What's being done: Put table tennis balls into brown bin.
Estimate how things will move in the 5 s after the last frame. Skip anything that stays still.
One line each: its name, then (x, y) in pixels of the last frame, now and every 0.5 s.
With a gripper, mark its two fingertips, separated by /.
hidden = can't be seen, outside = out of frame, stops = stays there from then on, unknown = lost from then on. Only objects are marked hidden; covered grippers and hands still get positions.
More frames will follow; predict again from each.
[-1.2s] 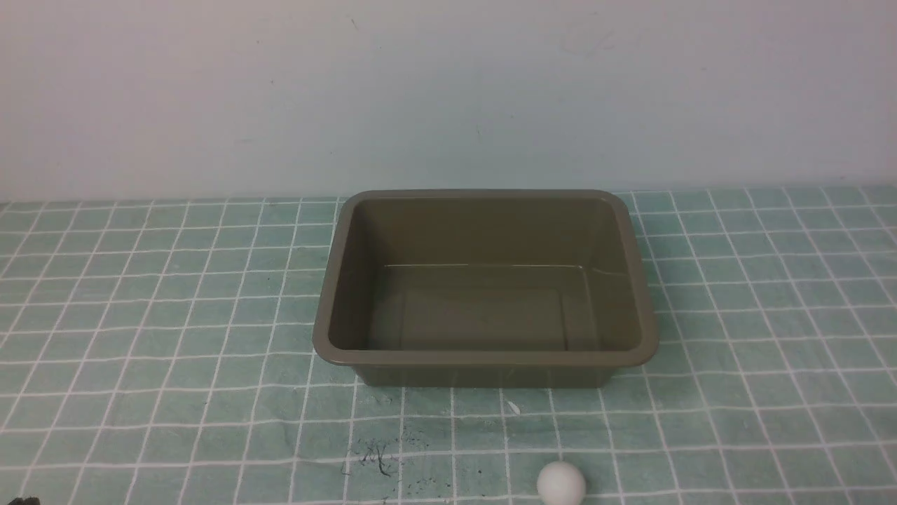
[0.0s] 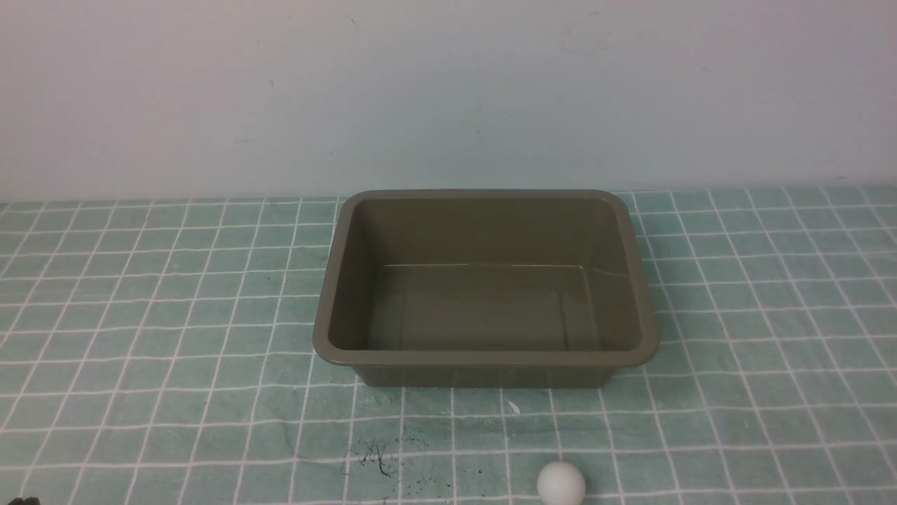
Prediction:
white table tennis ball: (561, 485) (561, 485) (561, 485) (561, 485) hidden hidden hidden (477, 274) (449, 267) (434, 265) (437, 267)
robot's right gripper: outside outside (776, 406)/(777, 406) (568, 474)/(617, 453) (548, 486)/(584, 470) (541, 274)/(582, 257) (536, 220)/(583, 200) (842, 105)/(842, 105) outside outside outside

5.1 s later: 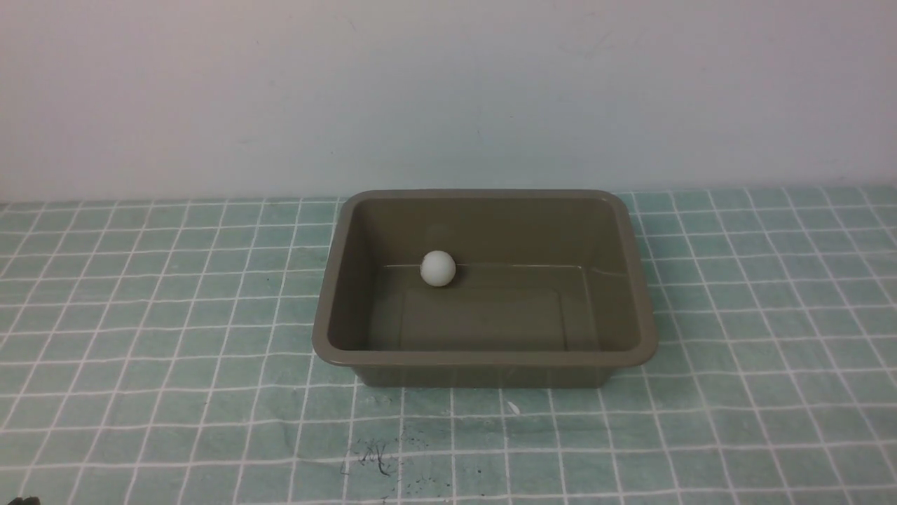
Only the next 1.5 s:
white table tennis ball: (437, 268) (461, 271) (475, 272) (476, 272)

